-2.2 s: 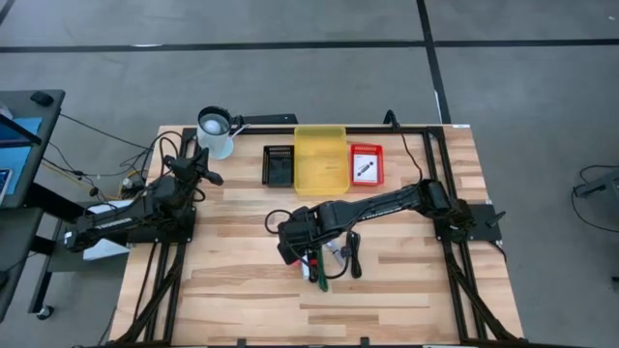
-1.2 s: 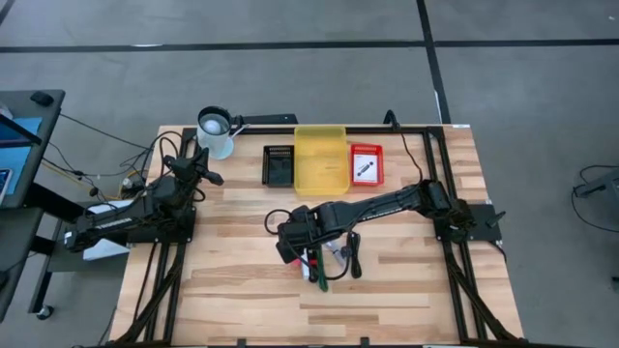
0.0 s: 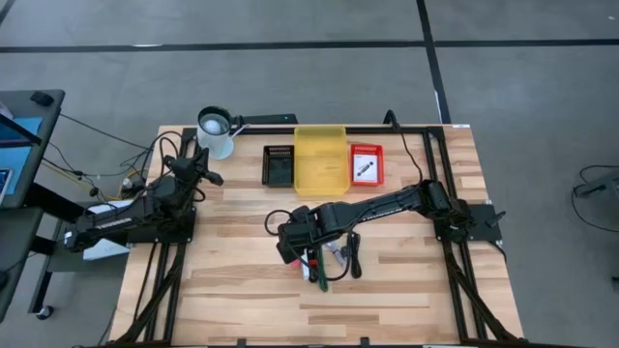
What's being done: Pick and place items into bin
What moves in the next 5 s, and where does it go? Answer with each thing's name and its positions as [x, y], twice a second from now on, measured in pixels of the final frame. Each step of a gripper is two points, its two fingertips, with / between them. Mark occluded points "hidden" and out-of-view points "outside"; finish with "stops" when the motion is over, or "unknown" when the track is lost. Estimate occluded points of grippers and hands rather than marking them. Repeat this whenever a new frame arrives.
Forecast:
small white box: [306, 264] [306, 264] [306, 264] [306, 264] [306, 264] [306, 264] [306, 264] [306, 263] [306, 263] [307, 262] [311, 241]

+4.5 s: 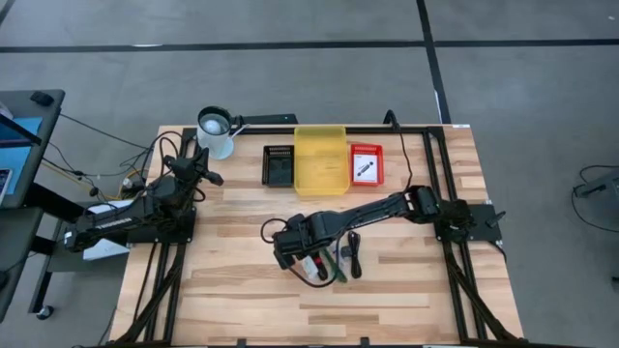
small white box: [307, 262] [311, 241] [316, 220] [325, 187] [351, 156] [371, 155] [367, 156] [367, 158] [366, 160] stops
robot's right gripper: [300, 249]/[301, 248] [299, 249]/[301, 248] [310, 225]/[313, 224] [321, 176]/[323, 175] [348, 135]/[351, 134] [362, 144]/[364, 143] [368, 145]/[370, 145] [369, 147]/[372, 147] [368, 147]/[372, 146] [366, 154]/[369, 153] [362, 154]/[370, 151]

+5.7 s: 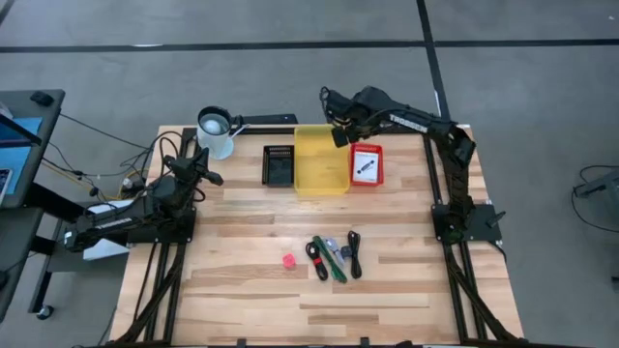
robot's right gripper: [359, 137]/[367, 134] [375, 139]/[382, 131] [387, 147]/[394, 138] [364, 175]/[368, 167] [343, 187]/[348, 183] [339, 214]/[344, 209] [341, 237]/[344, 231] [346, 235]/[351, 230] [355, 236]/[363, 231] stops

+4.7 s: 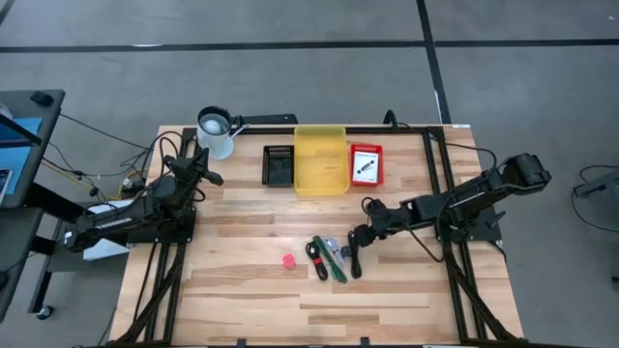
coiled black cable: [355, 254] [355, 254] [355, 254] [355, 254] [354, 255] [353, 251] [355, 237] [349, 189] [336, 152] [325, 150] [319, 153]
robot's right gripper: [354, 237]/[362, 233] [352, 236]/[360, 234] [353, 237]/[362, 234] [353, 237]/[362, 235] [342, 245]/[351, 244] [347, 242]/[349, 241] [346, 223]/[347, 223] [344, 175]/[345, 175] [333, 139]/[334, 138] [321, 137]/[324, 135] [316, 157]/[320, 146]

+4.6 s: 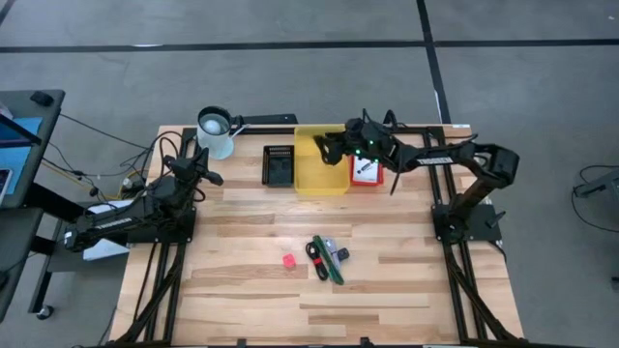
robot's left gripper: [208, 148]/[208, 148] [208, 148]/[208, 148] [205, 147]/[205, 147] [206, 147]/[206, 147] [197, 143]/[197, 143] [211, 144]/[211, 144] [240, 165]/[240, 165] [276, 182]/[276, 182] [293, 181]/[293, 183] [300, 193]/[297, 203] [306, 215]/[299, 222]
robot's right gripper: [320, 138]/[325, 135] [322, 161]/[326, 150] [374, 173]/[386, 165] [393, 170]/[406, 165] [393, 156]/[406, 155] [390, 161]/[405, 159] [388, 161]/[403, 158] [388, 160]/[403, 158] [381, 165]/[395, 161] [376, 170]/[390, 165] [376, 174]/[389, 167]

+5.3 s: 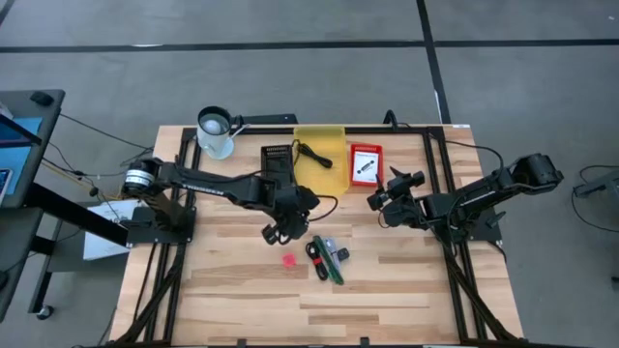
black cable with red strap: [316, 261] [316, 261] [316, 261] [316, 261] [316, 261] [316, 261] [316, 261] [316, 261] [316, 261] [314, 262] [320, 240]
robot's left gripper: [308, 223]/[301, 229] [310, 239]/[303, 245] [323, 239]/[316, 246] [322, 242]/[315, 249] [319, 250]/[312, 256] [316, 252]/[309, 258] [316, 258]/[309, 263] [317, 257]/[310, 262] [315, 257]/[312, 260] [312, 258]/[312, 258] [314, 236]/[314, 236]
robot's right gripper: [376, 175]/[389, 167] [376, 175]/[389, 168] [369, 182]/[381, 174] [366, 187]/[377, 178] [365, 190]/[376, 180] stops

